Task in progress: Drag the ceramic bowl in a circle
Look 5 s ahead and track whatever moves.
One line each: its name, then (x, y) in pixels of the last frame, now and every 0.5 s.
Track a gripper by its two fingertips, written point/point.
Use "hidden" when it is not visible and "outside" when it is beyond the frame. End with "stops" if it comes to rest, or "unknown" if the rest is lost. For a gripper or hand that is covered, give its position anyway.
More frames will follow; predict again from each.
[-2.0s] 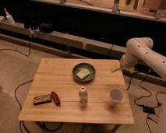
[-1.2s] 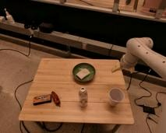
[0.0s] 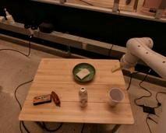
robot's right gripper: (130, 74)/(113, 74) (130, 74)/(113, 74) (130, 74)/(113, 74) (130, 74)/(113, 74) (130, 74)/(113, 74) (121, 70)/(106, 71) (114, 68)/(101, 70) (114, 68)/(101, 71) (108, 69)/(96, 72) (104, 68)/(93, 71) (100, 69)/(89, 72)

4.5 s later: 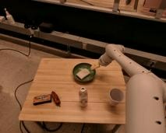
green ceramic bowl: (84, 73) (84, 73) (84, 73) (84, 73) (84, 73) (86, 73) (89, 71) (88, 74) (87, 78) (86, 73) (93, 68)
white rectangular sponge: (83, 74) (83, 74) (83, 74) (83, 74) (83, 74) (85, 74) (88, 72) (88, 75) (86, 79) (85, 74) (93, 70)
robot's right gripper: (104, 68)/(93, 71) (100, 69)/(89, 72) (101, 71)/(89, 72) (102, 71)/(89, 72) (103, 72)/(91, 72) (98, 71)/(94, 71) (100, 70)/(95, 70) (104, 74)/(100, 74) (98, 78)/(94, 79) (96, 74)/(92, 74) (106, 69)/(102, 69)

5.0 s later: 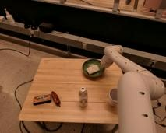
green ceramic bowl: (93, 68) (91, 70) (89, 72) (86, 74) (91, 68) (94, 70) (90, 78) (86, 75) (87, 75) (93, 75) (83, 80)
white rectangular sponge: (93, 70) (90, 71) (88, 73) (85, 75) (91, 69) (95, 71) (90, 79) (85, 76) (87, 75) (93, 76) (84, 80)
robot's right gripper: (106, 69)/(102, 69) (107, 72)/(103, 73) (102, 80)/(97, 80) (98, 76)/(93, 75) (103, 71)/(99, 70) (108, 72)/(103, 72) (103, 79)/(98, 79) (96, 76)/(92, 75) (103, 72)/(98, 72) (109, 76)/(104, 75) (97, 80)/(92, 80)

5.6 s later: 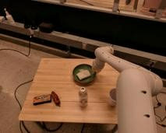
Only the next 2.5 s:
green ceramic bowl: (84, 74) (95, 68) (93, 81) (86, 79) (88, 73) (94, 72)
white rectangular sponge: (84, 75) (96, 69) (93, 82) (86, 80) (88, 74) (94, 73)
robot's right gripper: (97, 74)/(93, 74) (109, 70)/(104, 69) (107, 81)/(102, 81) (97, 79)/(93, 79) (101, 71)/(97, 71) (111, 76)/(106, 76)

